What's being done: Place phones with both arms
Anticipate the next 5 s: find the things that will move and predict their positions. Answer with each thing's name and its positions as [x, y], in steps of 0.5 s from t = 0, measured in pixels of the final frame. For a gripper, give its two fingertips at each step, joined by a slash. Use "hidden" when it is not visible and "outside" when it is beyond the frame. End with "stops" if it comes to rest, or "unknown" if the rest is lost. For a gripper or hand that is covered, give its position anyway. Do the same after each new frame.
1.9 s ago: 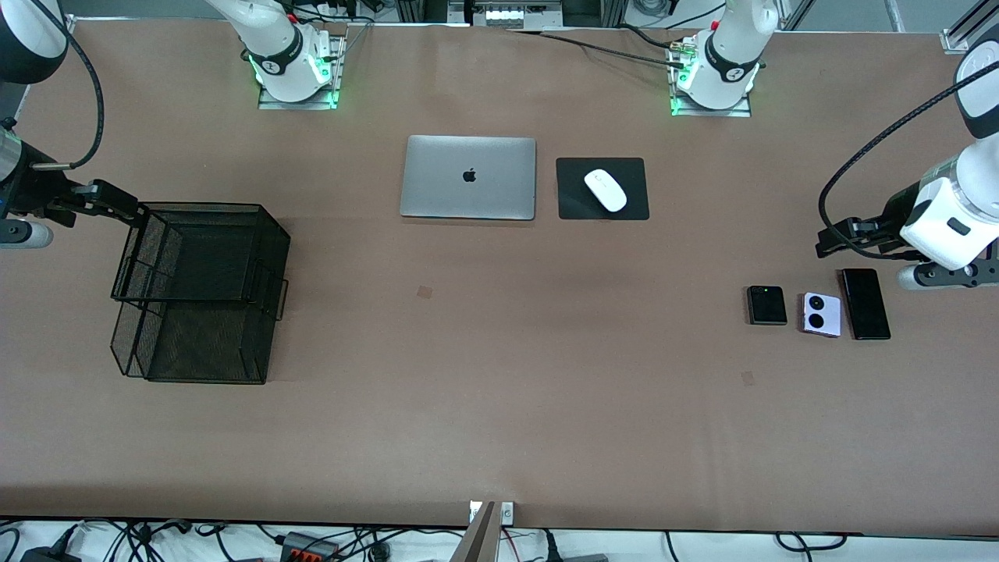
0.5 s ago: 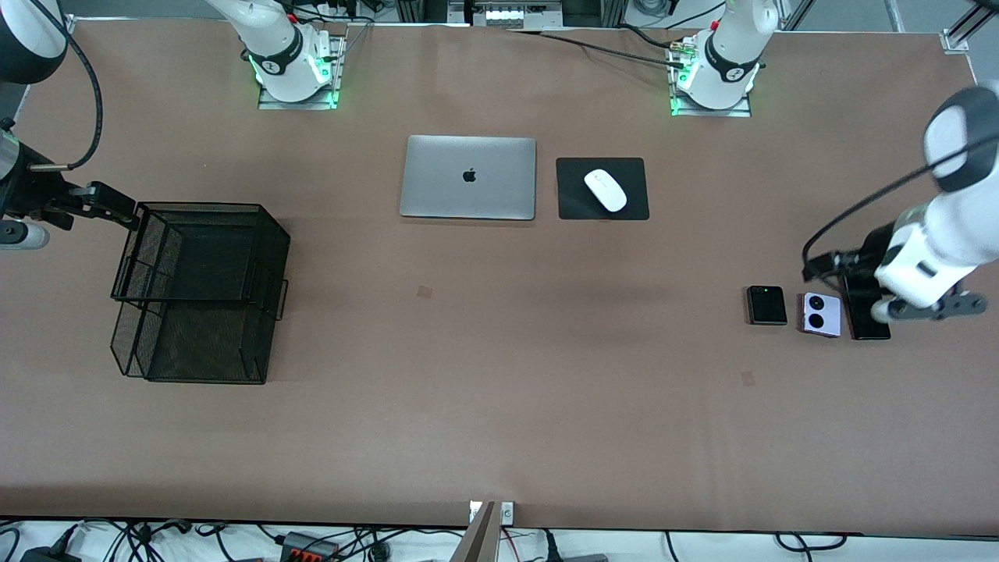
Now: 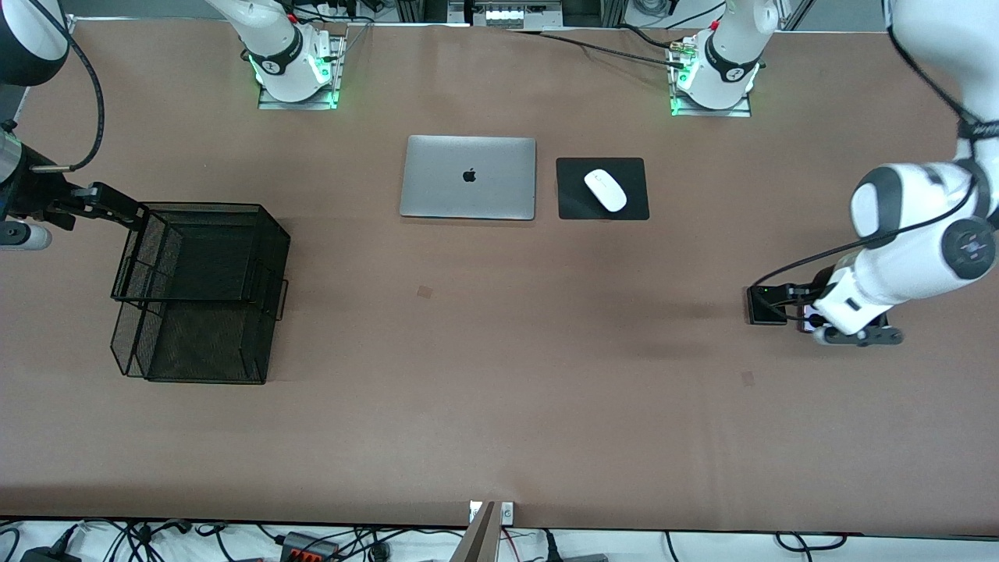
small black flip phone: [766, 304] [766, 304] [766, 304] [766, 304] [766, 304] [766, 304] [760, 303] [712, 295] [606, 297] [517, 316] [475, 310]
robot's left gripper: [769, 303]/[814, 303] [746, 325]/[787, 331] [758, 323]/[798, 328] [749, 314]/[788, 317] [748, 313]/[786, 315] [748, 314]/[782, 316] [744, 312]/[776, 314] [698, 305]/[732, 304] [587, 308]/[622, 302] [498, 333]/[531, 325] [449, 317]/[480, 306]
robot's right gripper: [75, 225]/[135, 226] [76, 228]/[136, 229] [92, 239]/[148, 239] [97, 242]/[153, 242] [116, 256]/[170, 255] [141, 263]/[195, 260] stops

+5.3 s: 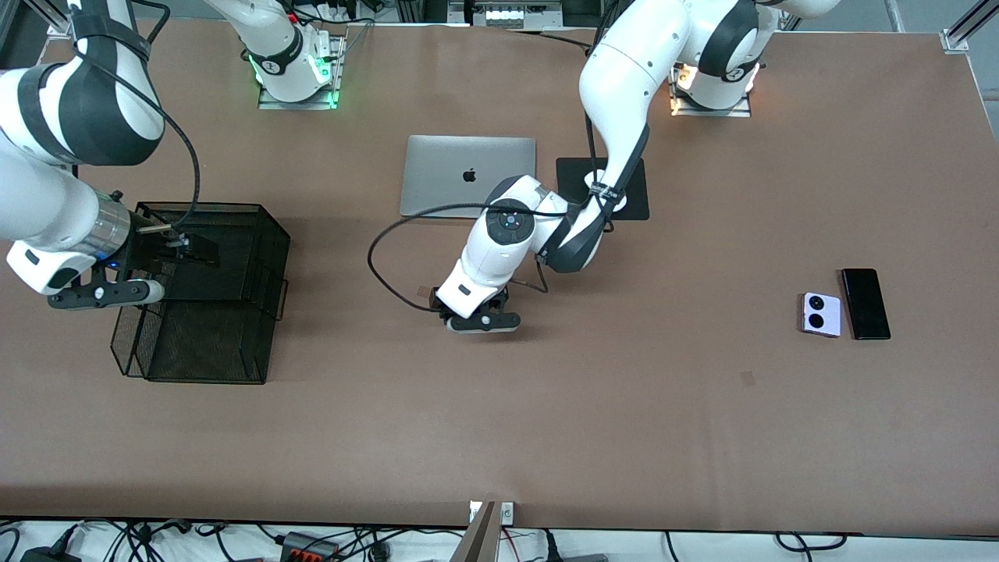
robot's left gripper: [441, 313]/[475, 311] [436, 302]/[469, 305] [434, 300]/[472, 304] [461, 326]/[506, 329] [584, 352]/[634, 354] [692, 342]/[742, 344] [776, 348]/[827, 355] [780, 348]/[827, 355] [799, 312]/[843, 324] stops
robot's right gripper: [161, 269]/[214, 264] [181, 281]/[232, 275] [191, 287]/[241, 280] [210, 291]/[261, 282] [239, 293]/[289, 281] [342, 308]/[388, 297] [420, 302]/[463, 299] [429, 302]/[470, 301] [432, 298]/[473, 298] stops

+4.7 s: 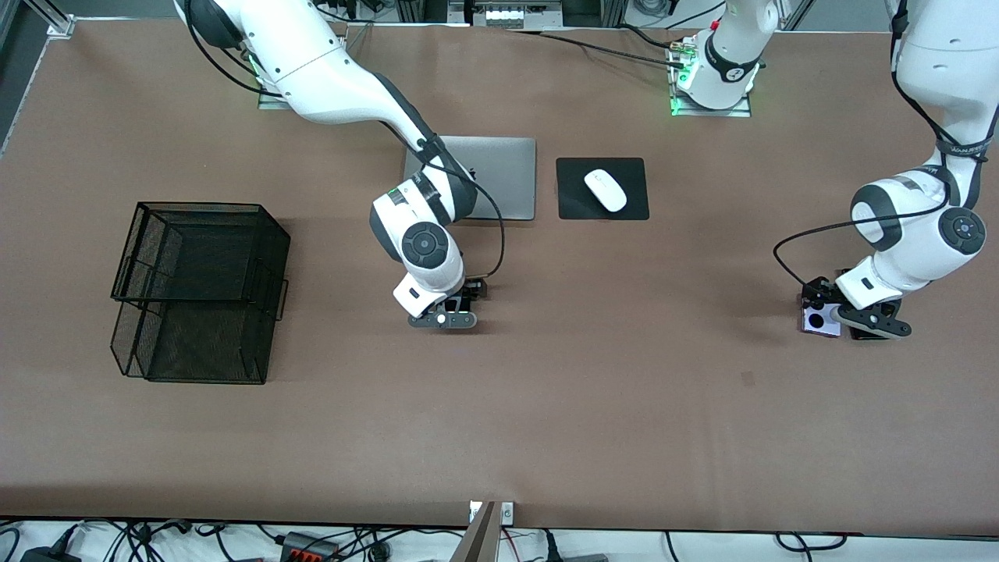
small black flip phone: [454, 295] [454, 295] [450, 300] [357, 300] [253, 283] [221, 258] stops
lilac flip phone: [821, 314] [821, 313] [820, 311] [816, 311] [812, 311] [758, 305] [644, 299] [539, 305] [486, 304] [458, 298] [450, 297]
robot's left gripper: [805, 306]/[847, 319] [804, 309]/[844, 317] [799, 311]/[838, 314] [797, 312]/[832, 313] [796, 313]/[827, 314] [742, 312]/[771, 306] [628, 312]/[657, 292] [518, 314]/[549, 296] [461, 313]/[496, 305] [428, 297]/[463, 297] [427, 294]/[461, 297]
robot's right gripper: [432, 297]/[471, 296] [435, 296]/[473, 295] [432, 306]/[466, 306] [330, 302]/[371, 303] [234, 284]/[273, 283] [201, 255]/[238, 256] [201, 251]/[238, 252] [200, 254]/[236, 256] [198, 257]/[238, 260] [165, 266]/[212, 270] [136, 276]/[188, 279]

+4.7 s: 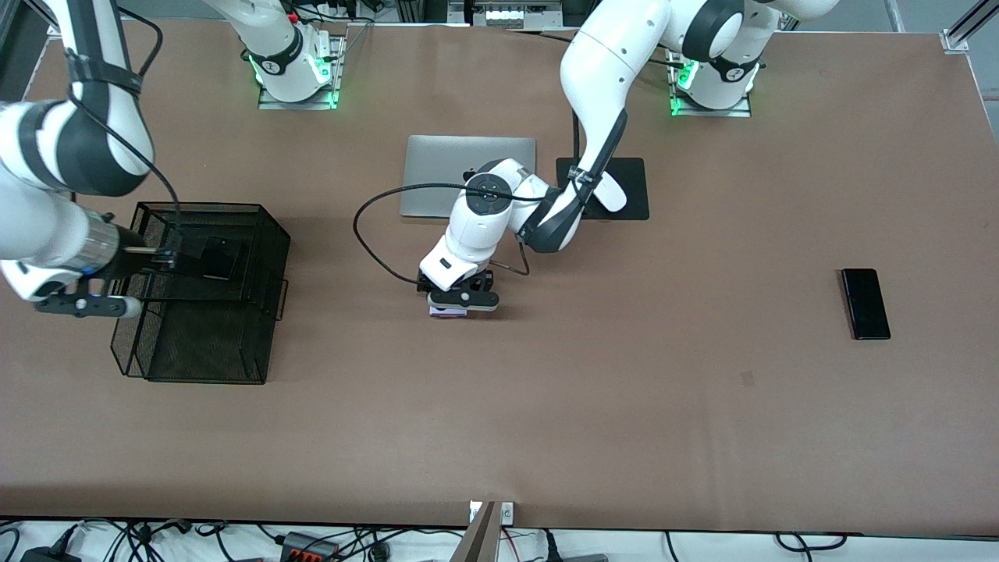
lilac flip phone: [450, 297] [450, 297] [450, 297] [450, 297] [450, 297] [450, 297] [450, 297] [450, 297] [450, 297] [450, 297] [416, 301]
robot's left gripper: [428, 296]/[463, 298] [429, 294]/[463, 298] [425, 302]/[466, 306] [497, 336]/[544, 345] [651, 327]/[700, 338] [778, 309]/[825, 312] [843, 314]/[887, 320] [851, 319]/[895, 334] [868, 317]/[911, 327] [856, 309]/[896, 313] [849, 308]/[888, 308]
robot's right gripper: [149, 270]/[199, 274] [142, 277]/[194, 280] [151, 280]/[203, 280] [176, 285]/[228, 282] [279, 308]/[328, 294] [370, 304]/[414, 289] [415, 302]/[456, 294] [424, 301]/[464, 296] [429, 300]/[468, 297] [430, 302]/[469, 299] [434, 307]/[468, 305]

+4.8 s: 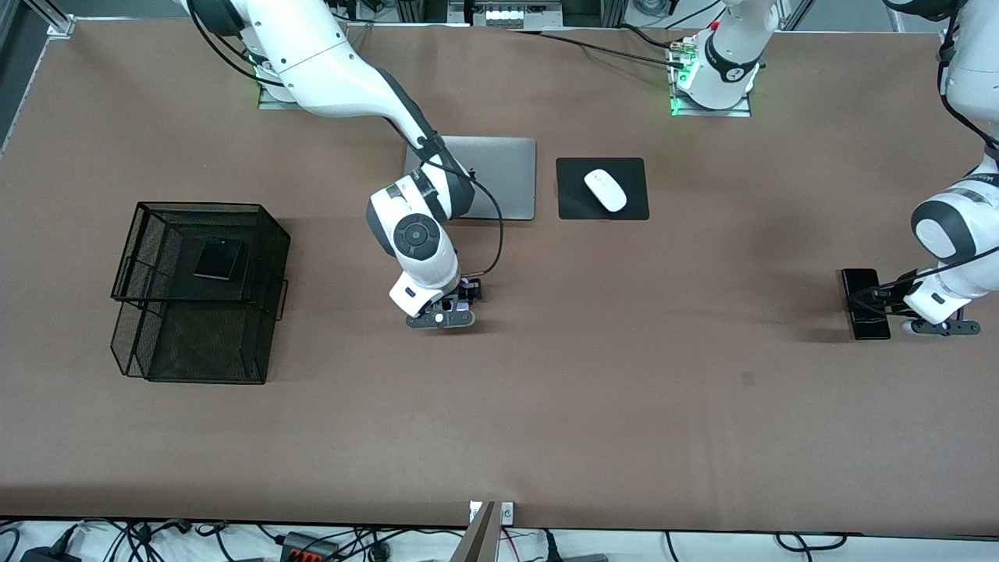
lilac flip phone: [450, 297] [368, 307] [286, 317] [208, 326] stops
long black smartphone: [865, 303] [857, 300] [849, 297] [837, 293] [721, 293] [605, 293] [526, 300] [479, 296] [460, 296] stops
robot's left gripper: [851, 308]/[890, 309] [848, 307]/[884, 307] [849, 307]/[880, 308] [823, 298]/[854, 299] [712, 299]/[749, 303] [580, 298]/[616, 295] [509, 305]/[545, 305] [454, 295]/[488, 294] [439, 296]/[471, 296] [434, 302]/[474, 303] [449, 323]/[493, 323]
robot's right gripper: [434, 303]/[468, 301] [401, 311]/[438, 311] [269, 323]/[309, 324] [188, 327]/[227, 330] [181, 332]/[218, 334] [185, 332]/[225, 335] [164, 333]/[209, 335] [164, 324]/[211, 325] [189, 327]/[237, 324] [204, 327]/[252, 322] [206, 327]/[254, 322]

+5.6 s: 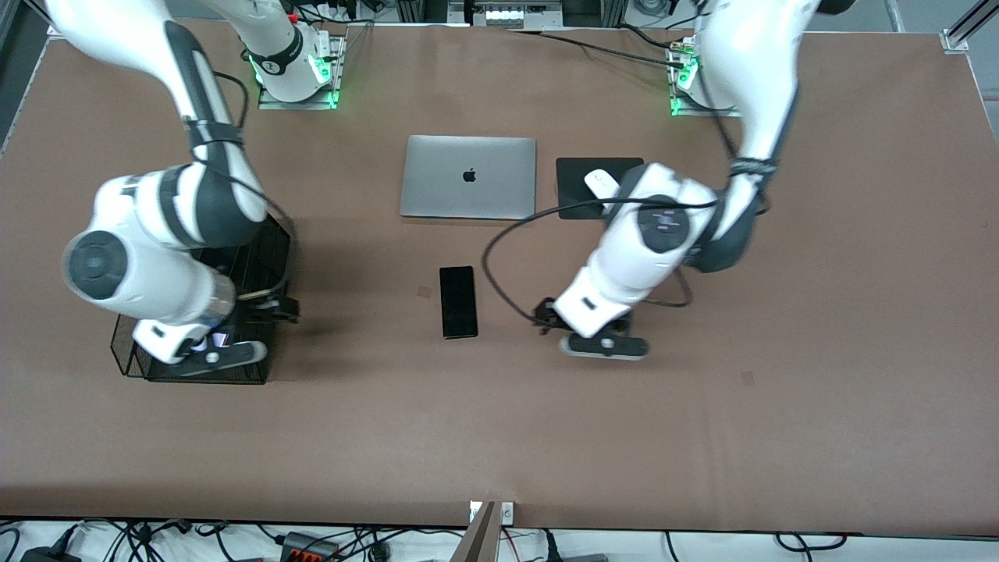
long black smartphone: [459, 301] [459, 301] [459, 301] [459, 301] [459, 301] [459, 301] [459, 301] [454, 306] [392, 312] [278, 311] [188, 286]
robot's left gripper: [544, 330]/[591, 333] [683, 294]/[736, 294] [802, 274]/[857, 266] [812, 270]/[867, 261] [810, 266]/[865, 257] [804, 265]/[860, 257] [803, 265]/[858, 257] [808, 254]/[864, 246] [832, 257]/[889, 247] stops
robot's right gripper: [244, 329]/[292, 319] [338, 330]/[383, 318] [422, 314]/[465, 306] [433, 307]/[474, 299] [434, 304]/[473, 296] [439, 299]/[479, 292] [439, 299]/[477, 292] [442, 300]/[474, 295] [379, 303]/[417, 300] [253, 305]/[293, 306] [172, 276]/[209, 277]

